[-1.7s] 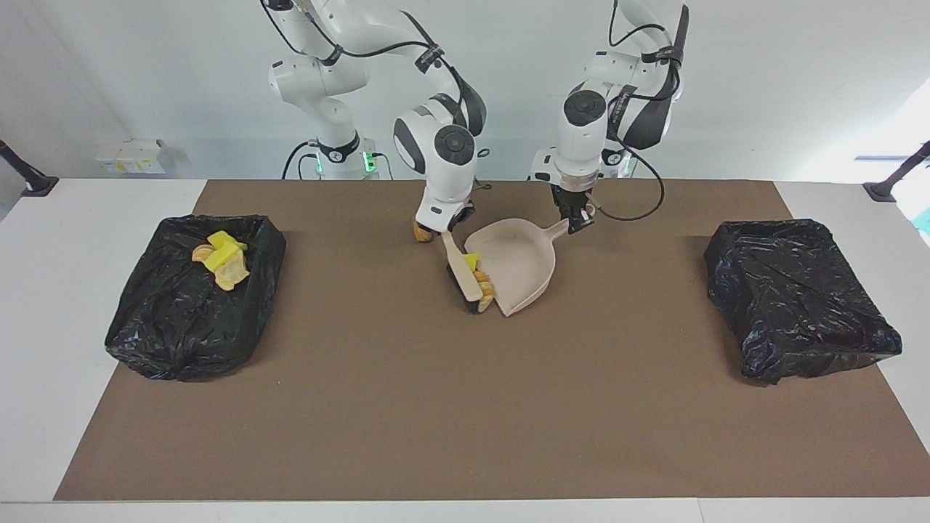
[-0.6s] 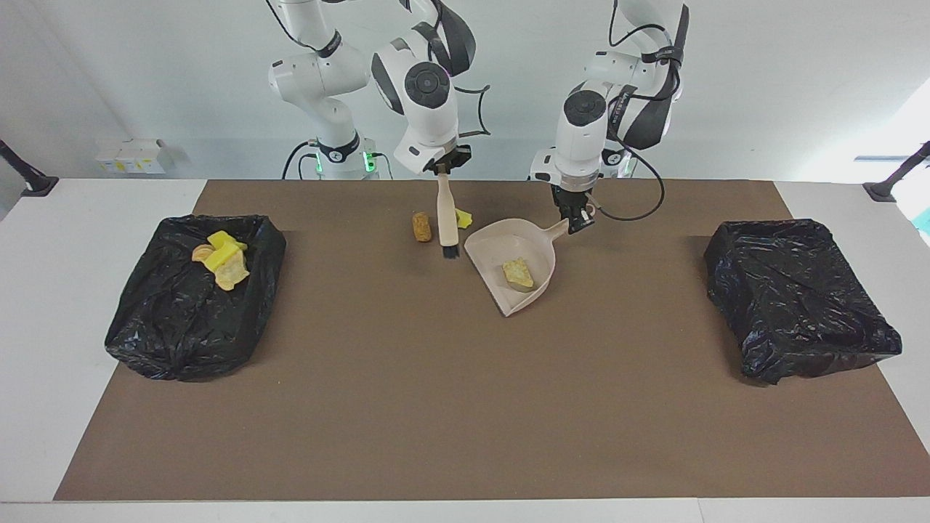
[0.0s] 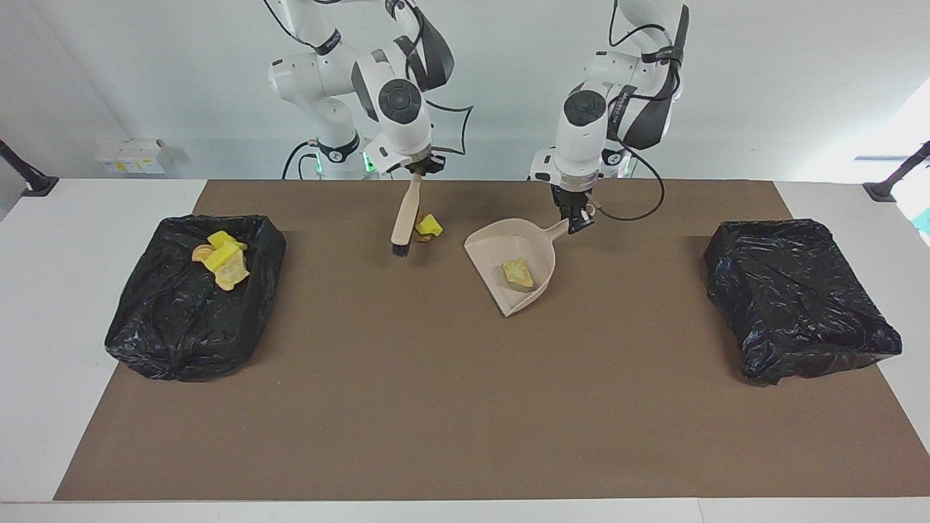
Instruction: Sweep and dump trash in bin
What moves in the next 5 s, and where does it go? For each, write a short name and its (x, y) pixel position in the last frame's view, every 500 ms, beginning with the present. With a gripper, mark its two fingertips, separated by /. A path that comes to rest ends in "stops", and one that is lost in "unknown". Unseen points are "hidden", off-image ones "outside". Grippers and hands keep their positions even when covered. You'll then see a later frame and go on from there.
beige hand brush: (405, 215) (407, 212) (408, 209) (418, 209) (421, 223) (409, 254) (428, 226) (449, 187) (452, 200) (444, 231) (437, 240)
brown bread roll: (421, 227) (421, 226) (421, 225) (429, 225) (431, 238) (432, 266) (450, 270) (444, 272) (446, 272) (449, 276) (460, 283)
yellow and green sponge: (429, 225) (424, 232) (420, 238) (433, 201) (443, 211) (443, 212) (443, 214) (443, 214) (439, 222) (435, 257) (439, 271)
robot's right gripper: (405, 173)/(415, 176) (404, 172)/(414, 175) (430, 160)/(438, 164) (440, 171)/(448, 175) (442, 187)/(449, 191) (429, 221)/(437, 226) (455, 185)/(463, 191) (476, 158)/(482, 164) (475, 175)/(482, 180) (473, 204)/(480, 209) (445, 199)/(454, 202)

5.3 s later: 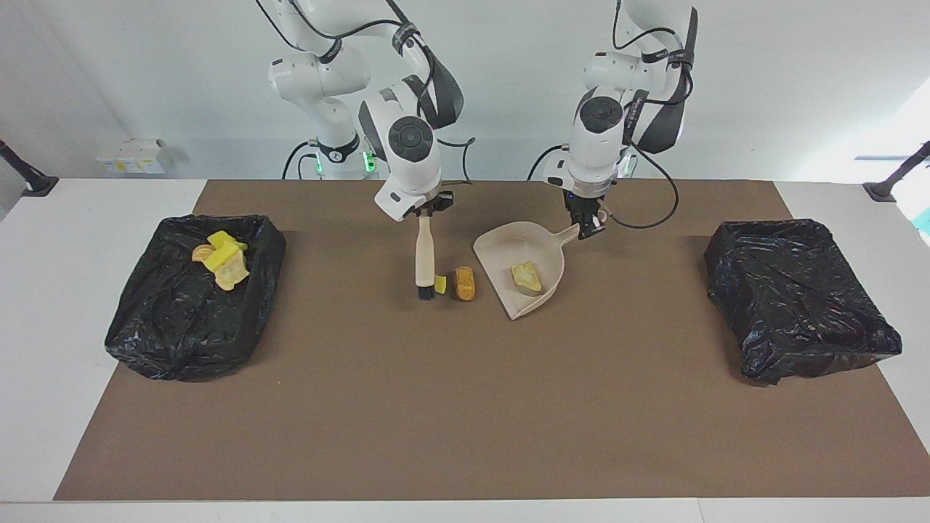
beige hand brush: (424, 256) (421, 265) (451, 256) (467, 245) (510, 212) (517, 193) (493, 194) (485, 194) (492, 203) stops
beige dustpan: (523, 264) (523, 264) (523, 264) (524, 266) (529, 276) (550, 289) (621, 301) (729, 292) (825, 266) (863, 271) (865, 270)
brown bread roll: (465, 283) (462, 283) (479, 274) (486, 265) (502, 254) (522, 268) (584, 280) (682, 274) (773, 248) (812, 256) (796, 262)
yellow and green sponge: (439, 285) (439, 292) (461, 282) (476, 274) (513, 261) (545, 280) (611, 292) (713, 284) (810, 256) (851, 262) (843, 263)
striped pastry: (526, 276) (526, 276) (526, 276) (527, 279) (535, 289) (559, 304) (636, 313) (745, 304) (842, 275) (881, 283) (829, 293)
robot's left gripper: (575, 229)/(582, 238) (575, 229)/(581, 238) (575, 229)/(581, 238) (577, 231)/(584, 241) (575, 235)/(583, 244) (590, 244)/(600, 252) (650, 241)/(663, 249) (744, 225)/(759, 232) (838, 196)/(856, 202) (902, 205)/(922, 210) (927, 199)/outside
robot's right gripper: (419, 214)/(429, 214) (405, 228)/(415, 226) (429, 221)/(439, 218) (469, 199)/(479, 196) (504, 177)/(514, 175) (521, 154)/(531, 153) (492, 154)/(502, 154) (477, 156)/(487, 155) (484, 168)/(493, 168) (480, 174)/(489, 174) (465, 170)/(497, 170)

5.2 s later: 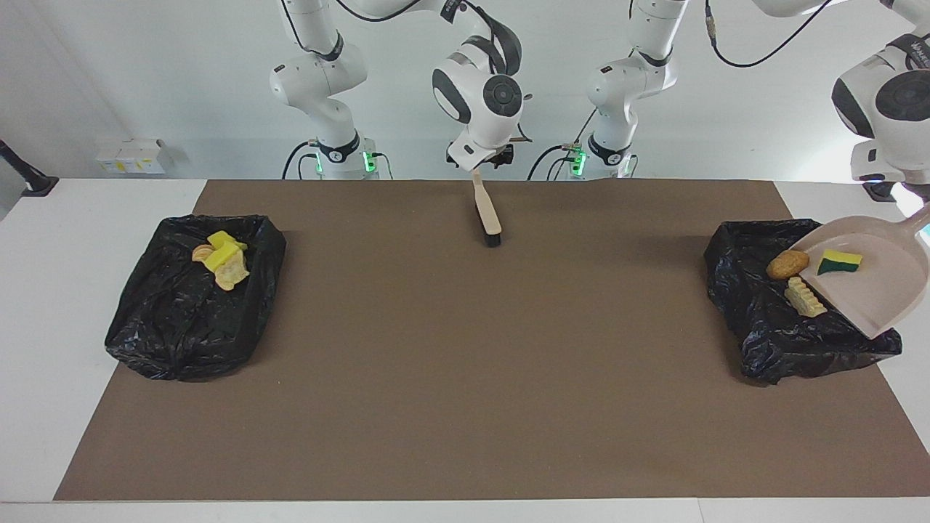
beige dustpan: (866, 269) (872, 265) (867, 260) (871, 248) (841, 251) (771, 261) (688, 275) (563, 307) (493, 326) (476, 327) (471, 332)
brown bread roll: (788, 264) (759, 251) (753, 256) (753, 256) (753, 256) hidden hidden (753, 256) stops
yellow and green sponge: (840, 263) (830, 273) (809, 285) (812, 281) (801, 292) hidden (801, 292) stops
striped pastry: (804, 298) (783, 304) stops
robot's left gripper: outside outside outside outside (878, 200)/(889, 212) (765, 210)/(780, 220) (652, 219)/(668, 224) (536, 242)/(551, 245) (493, 265)/(507, 267) (481, 263)/(494, 266) (474, 272)/(490, 275)
robot's right gripper: (459, 166)/(494, 167) (430, 161)/(470, 160) (394, 182)/(436, 178) (329, 193)/(376, 186) (275, 194)/(327, 188) (248, 193)/(301, 194) (198, 186)/(250, 192) (211, 179)/(260, 186) stops

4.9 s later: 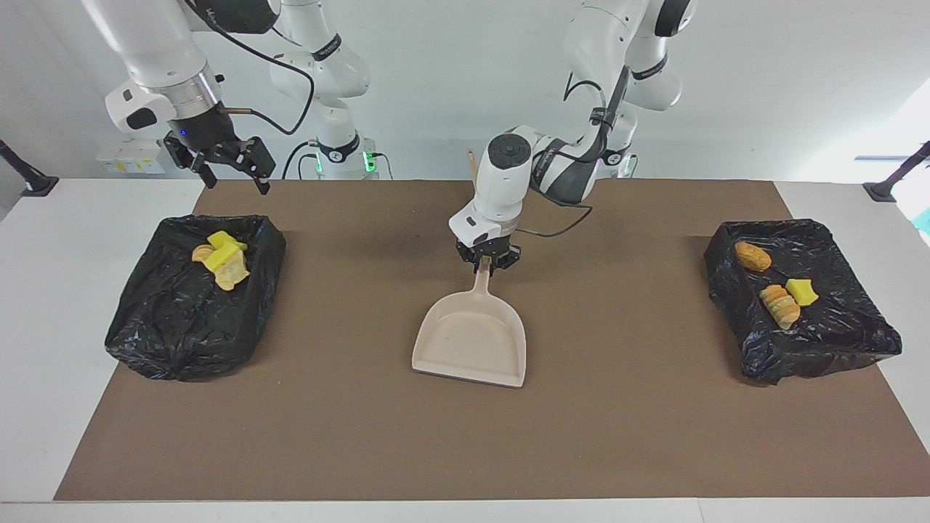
robot's left gripper: (476, 272)/(489, 274) (482, 270)/(509, 272) (549, 261)/(579, 262) (620, 245)/(653, 248) (669, 226)/(711, 228) (684, 206)/(734, 209) (693, 186)/(744, 188) (718, 160)/(769, 160) stops

